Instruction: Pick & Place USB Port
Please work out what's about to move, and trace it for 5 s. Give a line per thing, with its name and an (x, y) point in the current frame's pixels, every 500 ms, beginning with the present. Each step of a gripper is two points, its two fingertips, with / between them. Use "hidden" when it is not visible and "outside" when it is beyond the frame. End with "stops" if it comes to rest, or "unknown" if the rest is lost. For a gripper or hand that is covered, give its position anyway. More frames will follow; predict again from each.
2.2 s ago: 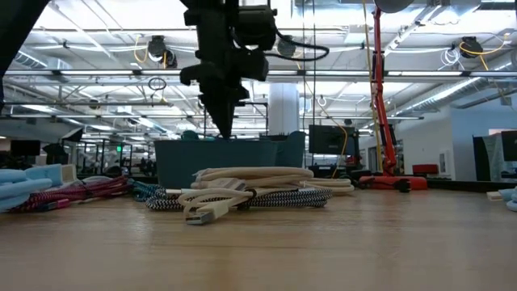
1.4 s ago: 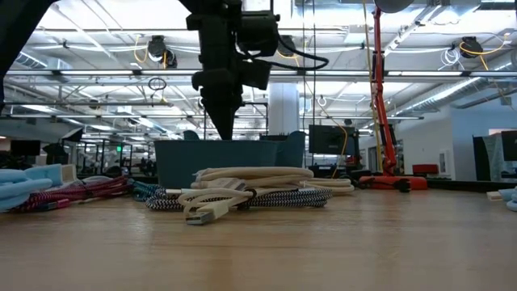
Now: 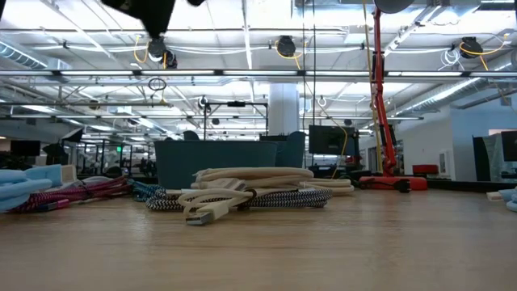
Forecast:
red braided cable: (71, 195) (71, 195) (71, 195) (72, 194) (79, 156) (121, 96) (170, 91) hidden hidden hidden hidden
light blue coiled cable: (28, 187) (28, 187) (28, 187) (28, 187) (18, 179) (6, 177) (7, 190) stops
robot's left gripper: (150, 41)/(155, 36) (114, 137)/(122, 136) (105, 163)/(130, 164) (75, 197)/(96, 201) (95, 179)/(97, 179) (150, 83)/(151, 82) (198, 111)/(199, 111) (229, 144)/(229, 144) (231, 161)/(231, 161) (227, 166)/(227, 168) (246, 110)/(249, 110)

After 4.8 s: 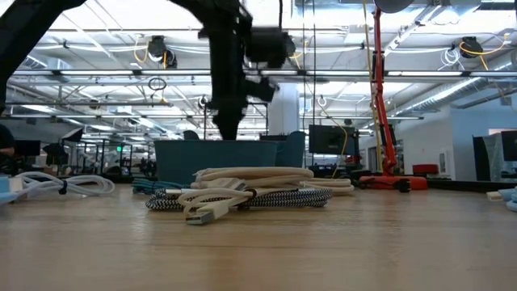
robot's left gripper: (232, 147)/(232, 149) (247, 65)/(253, 58) (160, 63)/(167, 58) (135, 129)/(152, 127) (155, 171)/(173, 171) (163, 177)/(181, 177) (170, 178)/(186, 178) (159, 178)/(153, 182) (165, 165)/(154, 168) (160, 157)/(144, 159) (145, 175)/(128, 177)

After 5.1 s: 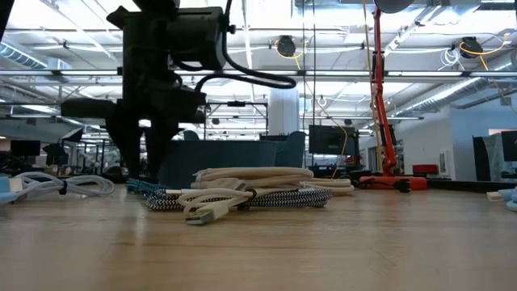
teal braided cable: (156, 190) (142, 189) (166, 167) (199, 140) hidden hidden hidden hidden hidden hidden hidden
robot's left gripper: (151, 176)/(134, 178) (132, 191)/(117, 193) (162, 161)/(161, 161) (217, 112)/(217, 112) (228, 156)/(228, 156) (228, 176)/(227, 176) (227, 157)/(227, 160) (217, 78)/(223, 73) (99, 40)/(106, 23) outside outside

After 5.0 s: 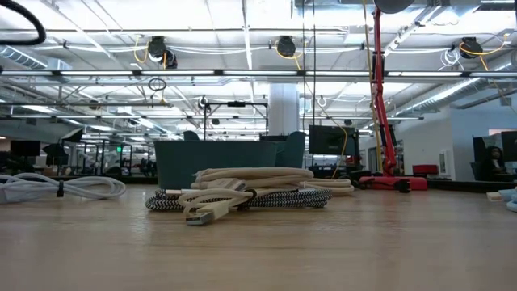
light blue coiled cable: hidden hidden (2, 190) (47, 66) (186, 56) (221, 81) (224, 101) (226, 121) (233, 128) hidden hidden
robot's left gripper: outside outside outside outside (170, 73)/(173, 72) (214, 102)/(217, 101) (235, 123)/(236, 123) (224, 126)/(225, 126) (235, 128)/(235, 128) (227, 152)/(227, 152) (221, 160)/(220, 163)

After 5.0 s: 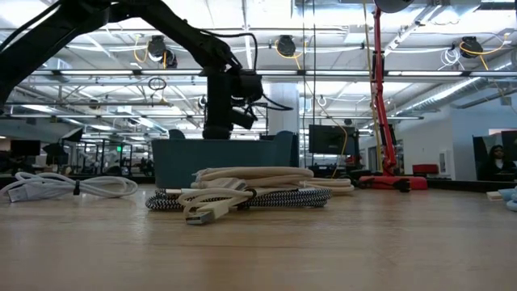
beige coiled cable: (313, 186) (313, 186) (313, 186) (313, 186) (313, 186) (315, 186) (374, 185) (379, 186) (384, 187) stops
robot's left gripper: (221, 160)/(220, 163) (231, 138)/(231, 143) (262, 60)/(267, 51) (248, 4)/outside outside outside outside outside outside outside outside
robot's right gripper: outside outside (331, 4)/(333, 8) (320, 79)/(325, 91) (344, 179)/(342, 181) (362, 219)/(363, 218) (366, 201)/(366, 201) (349, 142)/(349, 143) (379, 170)/(377, 175) (393, 219)/(390, 217) (364, 166)/(365, 168)

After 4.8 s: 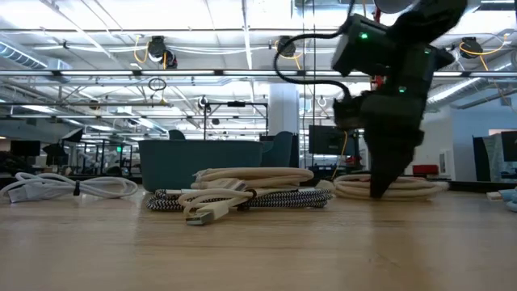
robot's right gripper: (389, 214)/(390, 214) (318, 16)/(318, 21) outside outside outside outside outside outside outside outside outside

